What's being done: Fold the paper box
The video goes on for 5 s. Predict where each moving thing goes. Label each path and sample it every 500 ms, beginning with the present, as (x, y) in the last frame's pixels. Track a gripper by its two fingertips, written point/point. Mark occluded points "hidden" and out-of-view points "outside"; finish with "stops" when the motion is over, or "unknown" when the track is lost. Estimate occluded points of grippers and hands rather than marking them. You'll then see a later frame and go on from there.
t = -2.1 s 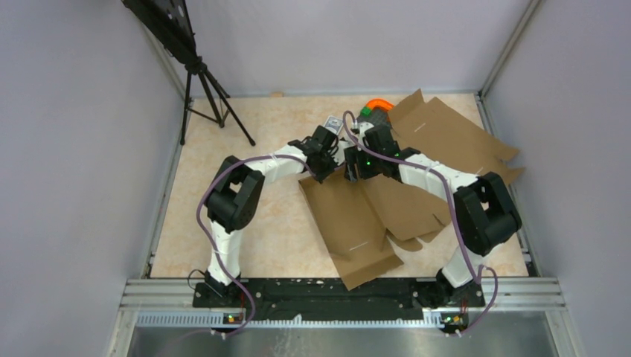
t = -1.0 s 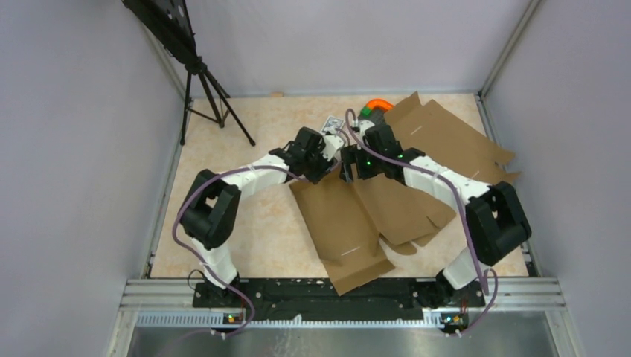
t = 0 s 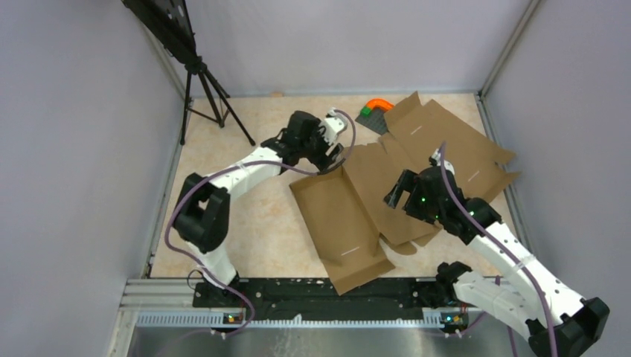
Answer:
brown cardboard box with lid: (365, 215) (365, 214) (362, 211) (348, 193) (336, 178) stops
robot's left gripper: (320, 144)/(334, 160) (331, 157)/(338, 169) (339, 168)/(339, 168) (311, 170)/(311, 170) (282, 175)/(282, 175) (274, 173)/(288, 173) (263, 181)/(290, 180) (259, 187)/(287, 185) (260, 193)/(287, 191) (264, 197)/(290, 195) (271, 203)/(296, 202)
robot's right gripper: (386, 198)/(411, 209) (387, 198)/(412, 208) (385, 198)/(409, 208) (383, 198)/(407, 208) (384, 197)/(410, 204) (388, 195)/(410, 199) (383, 194)/(405, 196) (383, 193)/(404, 195) (385, 194)/(400, 195) (386, 197)/(397, 197) (391, 196)/(391, 196)

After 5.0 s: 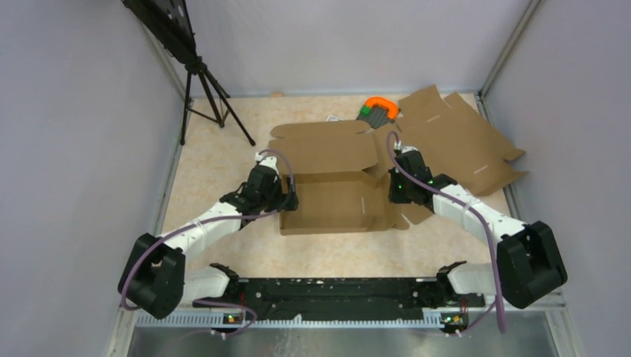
brown cardboard box with lid: (335, 178) (328, 176) (325, 176) (322, 178) (320, 178) (318, 178) (318, 179) (318, 180) (318, 182) stops
robot's left gripper: (272, 202)/(297, 201) (274, 200)/(297, 199) (267, 190)/(294, 191) (338, 198)/(366, 207) (351, 205)/(376, 214) (335, 213)/(349, 215) (332, 205)/(358, 209) (338, 173)/(366, 174) (341, 175)/(361, 176) (338, 185)/(352, 186) (337, 187)/(359, 188)
robot's right gripper: (391, 196)/(391, 196) (386, 185)/(386, 185) (388, 192)/(388, 192) (384, 192)/(384, 192) (383, 194)/(383, 194) (383, 194)/(383, 194) (383, 194)/(383, 194) (382, 195)/(382, 195) (382, 195)/(382, 195) (381, 190)/(381, 190) (376, 188)/(376, 188)

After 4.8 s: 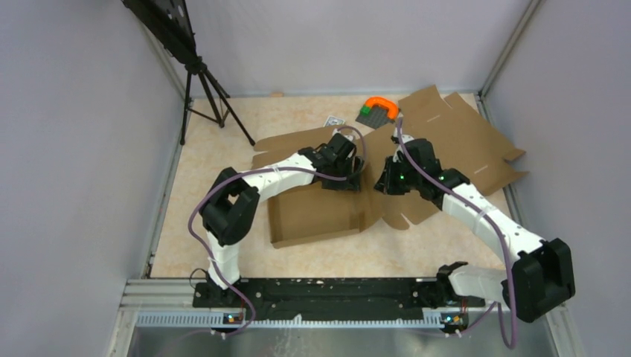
robot's left gripper: (340, 188)/(359, 189) (306, 179)/(328, 179) (254, 210)/(277, 205) (269, 215)/(270, 214) (277, 213)/(277, 213) (278, 213)/(278, 213) stops
robot's right gripper: (375, 187)/(375, 187) (377, 187)/(377, 187) (379, 188)/(379, 188) (370, 187)/(370, 187) (350, 192)/(350, 192) (344, 194)/(353, 194) (346, 203)/(356, 202) (347, 204)/(361, 201) (347, 211)/(361, 206) (345, 209)/(360, 203) (347, 193)/(364, 187)

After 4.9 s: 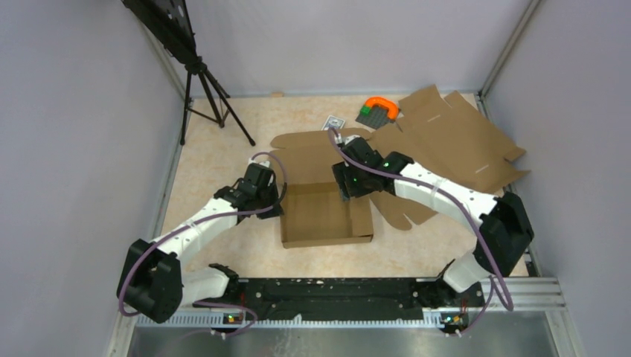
robot's right gripper: (343, 195)/(360, 189) (362, 205)/(386, 199) (362, 208)/(377, 204) (369, 210)/(377, 208) (370, 206)/(373, 205) (365, 203)/(376, 199) (367, 204)/(375, 201) (367, 202)/(367, 201) (355, 209)/(376, 202) (363, 217)/(380, 212) (372, 225)/(380, 223)

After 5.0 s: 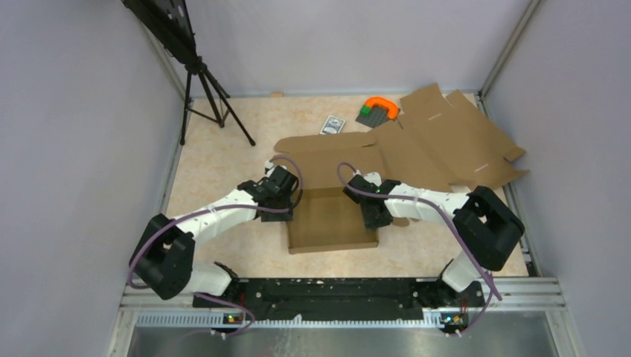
robot's left gripper: (275, 218)/(288, 218) (273, 215)/(288, 214) (249, 197)/(275, 189) (252, 194)/(272, 180) (265, 185)/(278, 174) (283, 167)/(288, 165) (289, 176)/(294, 174) (292, 173)/(299, 173) (287, 174)/(297, 172) (283, 171)/(292, 170) (277, 169)/(292, 167)
robot's right gripper: (374, 225)/(378, 224) (366, 221)/(380, 218) (368, 186)/(395, 185) (370, 157)/(393, 164) (364, 162)/(379, 166) (362, 159)/(367, 159) (358, 162)/(365, 162) (351, 165)/(364, 162) (350, 163)/(365, 161) (355, 153)/(367, 151) (358, 155)/(374, 153)

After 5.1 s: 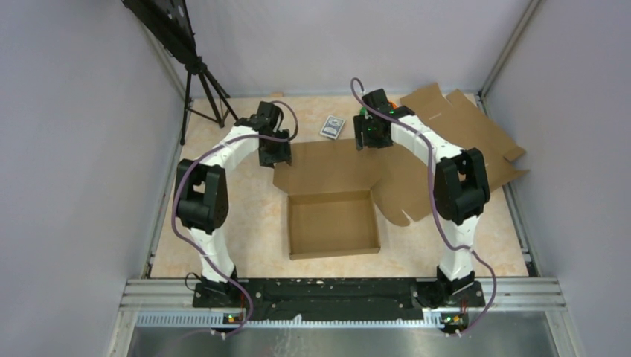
brown cardboard box with lid: (330, 197) (330, 197) (330, 197) (331, 197) (333, 198) (334, 198) (335, 195) (337, 186) (338, 179) (336, 175) (334, 172)
robot's left gripper: (275, 166)/(290, 164) (276, 165)/(290, 163) (265, 169)/(280, 164) (280, 165)/(286, 162) (294, 163)/(295, 162) (297, 162)/(297, 162) (293, 160)/(293, 160) (292, 157)/(292, 157) (293, 155)/(293, 155) (291, 138)/(291, 138) (293, 146)/(293, 146)
robot's right gripper: (360, 149)/(377, 147) (364, 152)/(380, 152) (365, 154)/(370, 154) (365, 153)/(367, 154) (365, 154)/(366, 154) (365, 154)/(365, 154) (364, 147)/(364, 147) (371, 139)/(371, 139) (375, 136)/(375, 136) (373, 123)/(373, 123) (373, 130)/(373, 130)

